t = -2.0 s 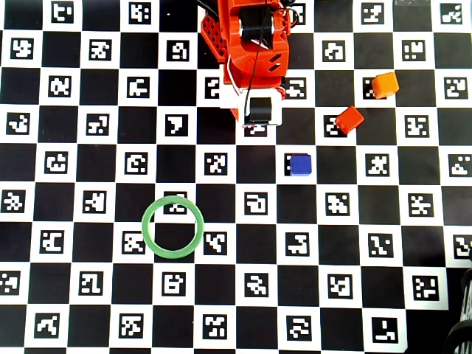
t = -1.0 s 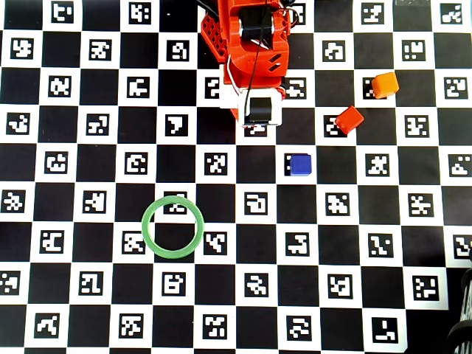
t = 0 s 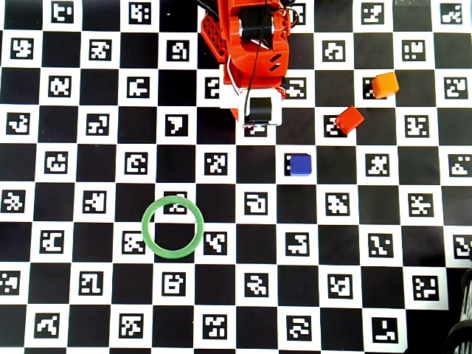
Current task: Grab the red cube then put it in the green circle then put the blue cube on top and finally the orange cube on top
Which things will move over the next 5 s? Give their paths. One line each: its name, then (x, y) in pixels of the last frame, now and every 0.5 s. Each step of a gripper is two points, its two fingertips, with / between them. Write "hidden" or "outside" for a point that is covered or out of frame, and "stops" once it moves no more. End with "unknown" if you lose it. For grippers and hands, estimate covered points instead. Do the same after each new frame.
red robot gripper: (254, 128)/(249, 128) (255, 128)/(249, 128) (255, 128)/(252, 129) (255, 125)/(260, 129) (275, 112)/(279, 120) (299, 105)/(303, 124) (320, 102)/(324, 134) (343, 104)/(346, 147) (345, 109)/(352, 152) (346, 110)/(358, 151) (347, 109)/(363, 149)

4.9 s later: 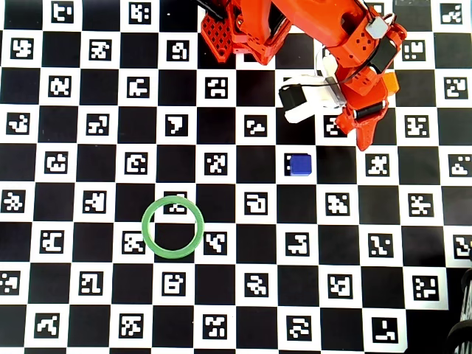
red robot gripper: (347, 109)/(363, 150) (346, 110)/(364, 149) (345, 113)/(363, 150) (345, 111)/(369, 145) (345, 112)/(372, 145) (345, 112)/(364, 138) (347, 114)/(362, 135) (331, 120)/(341, 138) (252, 140)/(255, 161) (214, 157)/(215, 178) (184, 203)/(184, 223)

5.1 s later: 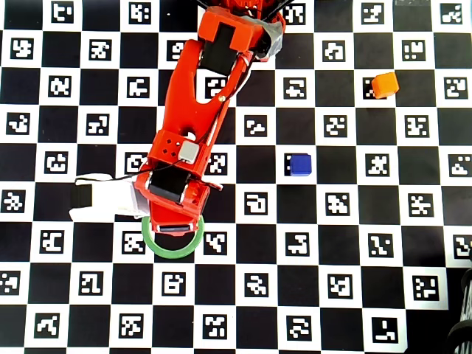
red robot gripper: (178, 212)/(178, 232) (173, 219)/(173, 239) (174, 220)/(175, 240) (174, 218)/(175, 238) (174, 218)/(175, 238) (175, 219)/(176, 239) (174, 220)/(176, 240) (174, 221)/(175, 241) (173, 220)/(174, 241) stops

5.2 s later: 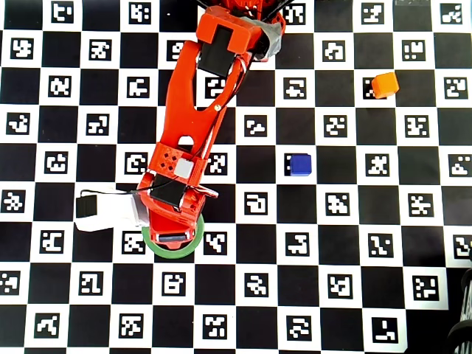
red robot gripper: (170, 218)/(173, 240) (171, 215)/(172, 251) (168, 207)/(166, 254) (176, 185)/(169, 238) (219, 162)/(212, 215) (283, 147)/(279, 201) (333, 136)/(332, 189) (328, 138)/(327, 188) (320, 143)/(319, 194) (311, 151)/(310, 204) (308, 153)/(308, 206)

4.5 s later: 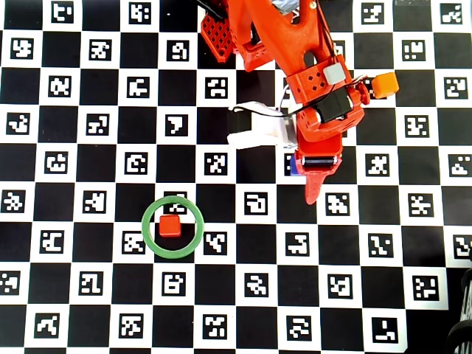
red robot gripper: (311, 151)/(310, 204) (308, 153)/(308, 206) (305, 155)/(307, 207) (306, 155)/(308, 207) (307, 154)/(310, 205) (304, 154)/(305, 200) (304, 155)/(305, 176) (302, 158)/(303, 179) (247, 169)/(248, 190) (186, 179)/(185, 200) (175, 202)/(174, 223)

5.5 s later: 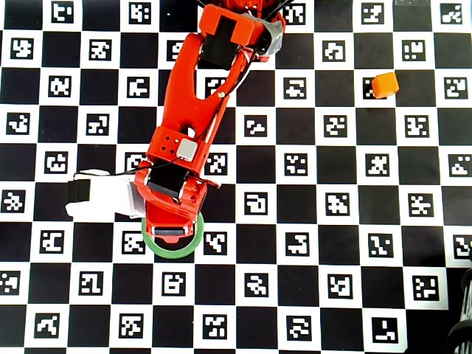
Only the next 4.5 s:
red robot gripper: (172, 216)/(171, 237) (167, 223)/(167, 243) (165, 223)/(164, 243) (166, 221)/(165, 242) (169, 218)/(169, 239) (169, 219)/(169, 240) (170, 218)/(170, 239) (170, 217)/(171, 242) (172, 210)/(172, 246) (191, 193)/(185, 236)

